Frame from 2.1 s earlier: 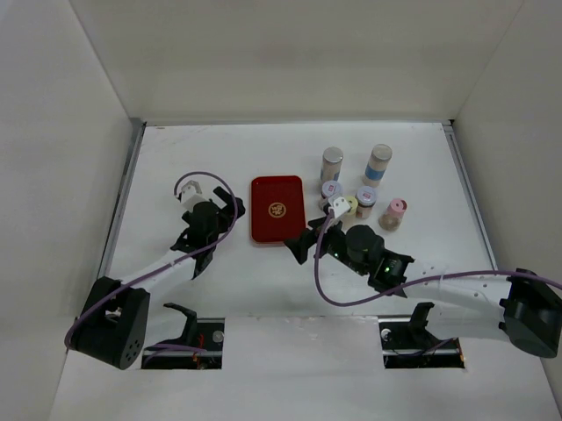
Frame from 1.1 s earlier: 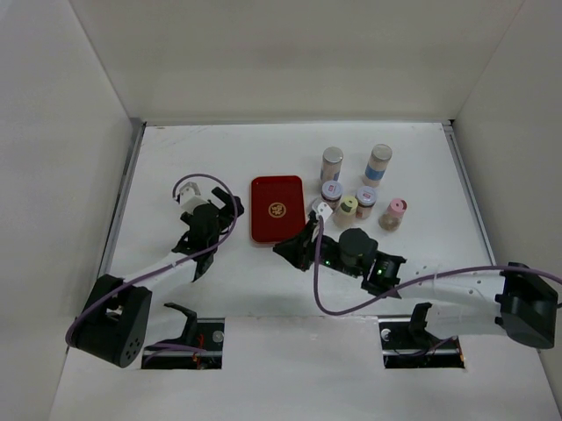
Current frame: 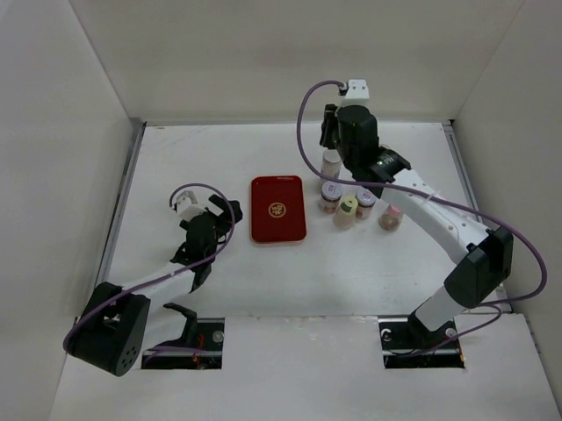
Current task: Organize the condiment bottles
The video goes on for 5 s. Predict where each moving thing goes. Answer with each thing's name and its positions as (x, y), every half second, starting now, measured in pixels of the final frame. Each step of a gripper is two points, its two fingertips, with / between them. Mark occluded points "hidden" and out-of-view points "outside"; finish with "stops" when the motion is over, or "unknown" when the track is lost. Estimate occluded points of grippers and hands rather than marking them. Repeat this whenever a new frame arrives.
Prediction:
tall silver-lidded bottle: (331, 167) (331, 167) (331, 167) (331, 167) (325, 162) (309, 150) (270, 175) (263, 179) stops
robot's right gripper: (323, 124)/(334, 124) (320, 146)/(349, 144) (317, 155)/(343, 152) (320, 153)/(343, 150) (323, 155)/(342, 153) (303, 140)/(323, 138) (260, 160)/(279, 154) (251, 167)/(271, 159) (288, 157)/(304, 153) (321, 186)/(347, 183) (321, 193)/(341, 190)

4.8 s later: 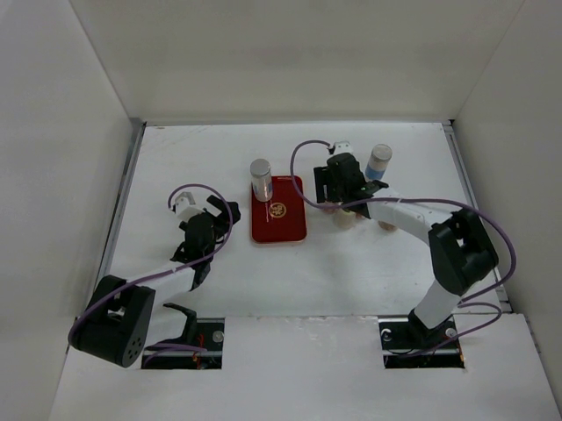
short white-lidded jar: (330, 196) (323, 186) (300, 173) (293, 179) (292, 180) (292, 180) (292, 180) hidden hidden (292, 180) (292, 180)
yellow-capped shaker: (345, 212) (345, 212) (345, 212) (345, 212) (345, 212) (343, 212) (334, 211) (294, 200) (281, 198) stops
robot's right gripper: (320, 192)/(344, 188) (320, 188)/(339, 185) (287, 170)/(307, 166) (278, 174)/(300, 169) (327, 177)/(335, 177) (339, 197)/(362, 198) (337, 202)/(353, 202) (277, 184)/(293, 180) (270, 189)/(290, 184) (319, 179)/(341, 179) (353, 187)/(379, 192)

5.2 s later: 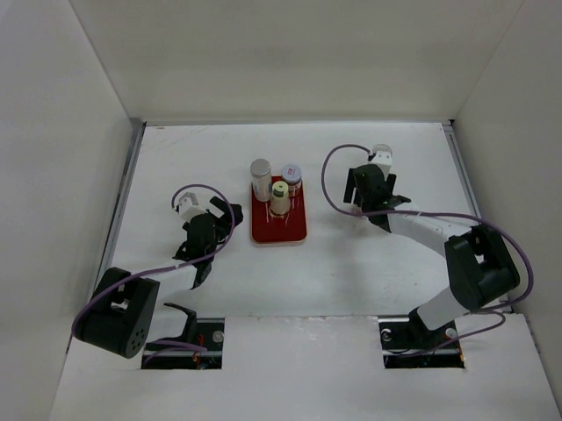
short white-lidded jar: (361, 203) (345, 205) (283, 217) (264, 215) stops
tall blue-labelled bottle: (377, 165) (377, 165) (377, 165) (377, 165) (377, 165) (377, 165) (376, 165) (374, 166) (322, 183) (287, 207) (276, 221)
robot's right gripper: (352, 191)/(377, 195) (340, 195)/(361, 196) (266, 213)/(286, 207) (254, 208)/(273, 202) (248, 202)/(269, 195) (318, 161)/(336, 162) (370, 147)/(398, 155) (371, 148)/(390, 153) (311, 163)/(331, 162) (270, 198)/(289, 192) (258, 211)/(280, 202)

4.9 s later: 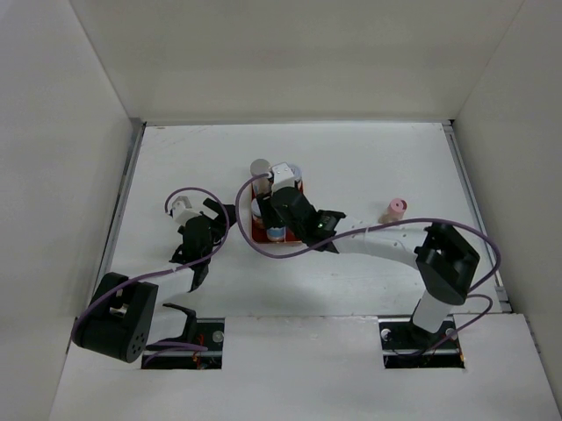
pink-capped shaker: (393, 214) (393, 214) (393, 214) (389, 214) (330, 197) (303, 207) (294, 212) stops
robot's left gripper: (214, 223)/(232, 206) (214, 223)/(232, 206) (215, 223)/(233, 206) (215, 223)/(233, 206) (215, 223)/(233, 206) (215, 223)/(233, 206) (215, 223)/(233, 206) (212, 222)/(230, 205) (194, 210)/(215, 190) (190, 221)/(212, 201) (212, 220)/(235, 204)
robot's right gripper: (261, 210)/(280, 203) (284, 200)/(311, 192) (390, 181)/(417, 193) (388, 198)/(402, 204) (326, 182)/(341, 184) (289, 194)/(303, 195) (285, 199)/(304, 199) (316, 185)/(341, 190) (332, 202)/(357, 210) (336, 202)/(363, 210) (349, 199)/(379, 207)

